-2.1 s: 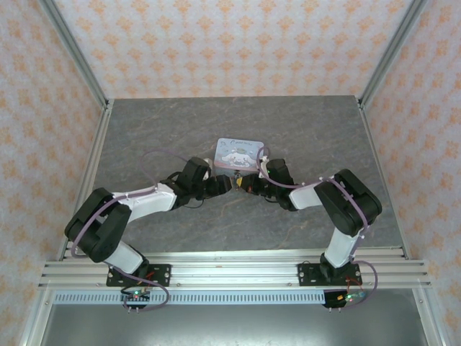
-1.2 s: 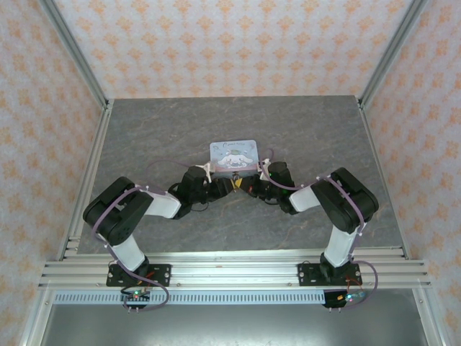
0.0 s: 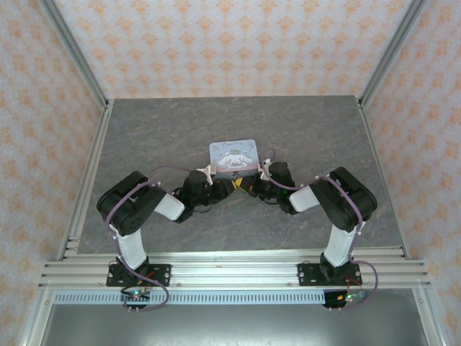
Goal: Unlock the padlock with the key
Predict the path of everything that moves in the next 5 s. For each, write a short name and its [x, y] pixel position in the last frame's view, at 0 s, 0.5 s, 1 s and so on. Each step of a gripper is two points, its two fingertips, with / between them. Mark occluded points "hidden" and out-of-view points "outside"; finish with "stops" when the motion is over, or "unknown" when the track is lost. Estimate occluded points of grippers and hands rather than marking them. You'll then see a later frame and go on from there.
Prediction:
small blue padlock: [236, 180] [237, 180] [237, 180] [237, 180] [236, 181] [236, 183] [239, 185] [241, 184] [244, 182] [248, 178] [252, 170]
small metal keys: [236, 188] [236, 188] [237, 188] [237, 188] [235, 190] [235, 193] [236, 195] [239, 192] [242, 189] [244, 184] [248, 177]
robot's left gripper: [233, 188]/[236, 186] [235, 188]/[236, 187] [235, 189]/[237, 188] [236, 189]/[236, 189] [235, 192]/[235, 192] [218, 189]/[235, 184] [200, 164]/[222, 158] [193, 171]/[216, 168] [196, 171]/[219, 167] [199, 171]/[221, 166] [202, 170]/[224, 165]
robot's right gripper: [238, 184]/[238, 184] [238, 184]/[238, 184] [238, 183]/[238, 183] [239, 183]/[239, 183] [238, 186]/[238, 186] [238, 187]/[238, 187] [240, 189]/[241, 189] [243, 188]/[243, 188] [247, 185]/[247, 185] [249, 180]/[249, 180] [253, 174]/[253, 174]

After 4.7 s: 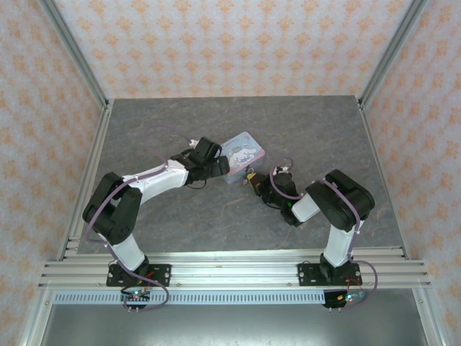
blue and pink cartoon tin box: [241, 157] [241, 154] [240, 151] [240, 148] [244, 143] [253, 147] [259, 152] [263, 154] stops
small blue padlock: [250, 174] [254, 167] [256, 161] [258, 156] [264, 152] [268, 162] [270, 171] [272, 172] [274, 171] [275, 169] [277, 165]
small metal keys: [246, 181] [250, 174] [254, 168] [256, 163] [261, 159] [265, 168] [268, 178] [270, 179] [271, 178] [273, 176] [273, 171]
robot's left gripper: [200, 171]/[222, 166] [204, 170]/[225, 165] [205, 169]/[227, 163] [207, 169]/[228, 162] [201, 180]/[223, 175] [199, 177]/[221, 172] [212, 166]/[234, 161] [223, 164]/[246, 161] [224, 164]/[247, 161] stops
robot's right gripper: [250, 177]/[250, 177] [255, 172]/[255, 172] [256, 161]/[257, 161] [258, 157]/[258, 158] [269, 148]/[269, 148] [269, 165]/[269, 165] [273, 175]/[273, 175] [274, 176]/[274, 176] [278, 172]/[278, 172] stops

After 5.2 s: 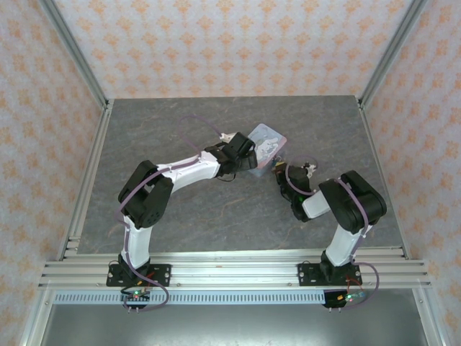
blue and pink cartoon tin box: [264, 150] [264, 149] [271, 155] [271, 166] [273, 171] [276, 173] [275, 173] [273, 171] [268, 169] [264, 166] [264, 166]
small blue padlock: [277, 162] [282, 156] [286, 167] [290, 178] [291, 184] [291, 189] [290, 189] [286, 187] [280, 184] stops
small metal keys: [274, 169] [280, 162] [284, 173] [286, 184] [287, 190] [288, 195] [287, 196] [285, 195] [281, 192] stops
robot's left gripper: [228, 165]/[249, 160] [231, 166]/[253, 163] [224, 177]/[246, 175] [220, 172]/[243, 169] [242, 171]/[265, 171] [243, 174]/[267, 176] [243, 173]/[266, 176] [241, 172]/[265, 174] [237, 169]/[262, 172] [226, 166]/[251, 167] [226, 169]/[250, 172]
robot's right gripper: [279, 165]/[279, 165] [289, 157]/[289, 157] [291, 169]/[291, 169] [292, 181]/[292, 181] [295, 188]/[296, 188] [294, 194]/[294, 194] [301, 185]/[302, 187] [297, 189]/[298, 192] [281, 185]/[281, 185] [283, 168]/[285, 171] [286, 182]/[290, 188]

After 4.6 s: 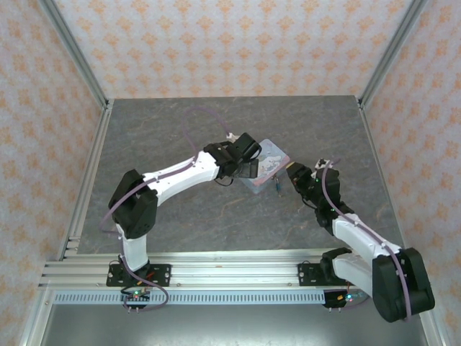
small metal keys: [279, 194] [279, 193] [279, 193] [276, 193] [272, 193] [270, 192] [269, 193] [270, 194] [272, 193] [274, 191] [278, 186]
robot's right gripper: [288, 166]/[291, 171] [285, 185]/[289, 190] [280, 184]/[286, 190] [279, 183]/[284, 189] [277, 185]/[283, 190] [274, 188]/[280, 193] [270, 187]/[277, 192] [273, 188]/[275, 190] [275, 189]/[275, 189] [276, 186]/[276, 186] [277, 182]/[277, 182]

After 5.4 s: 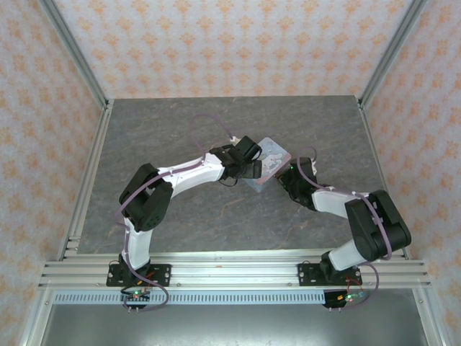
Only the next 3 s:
small blue padlock: [279, 175] [291, 190] [301, 197] stops
small metal keys: [281, 182] [293, 197] [295, 205] stops
robot's left gripper: [232, 169]/[254, 170] [231, 168]/[254, 170] [221, 164]/[246, 165] [159, 151]/[189, 147] [115, 169]/[143, 161] [133, 168]/[158, 164] [136, 164]/[161, 160]
robot's right gripper: [284, 176]/[284, 176] [293, 189]/[293, 189] [292, 186]/[305, 202] [307, 146]/[327, 163] [318, 158]/[344, 166] [318, 160]/[343, 168] [317, 157]/[341, 164]

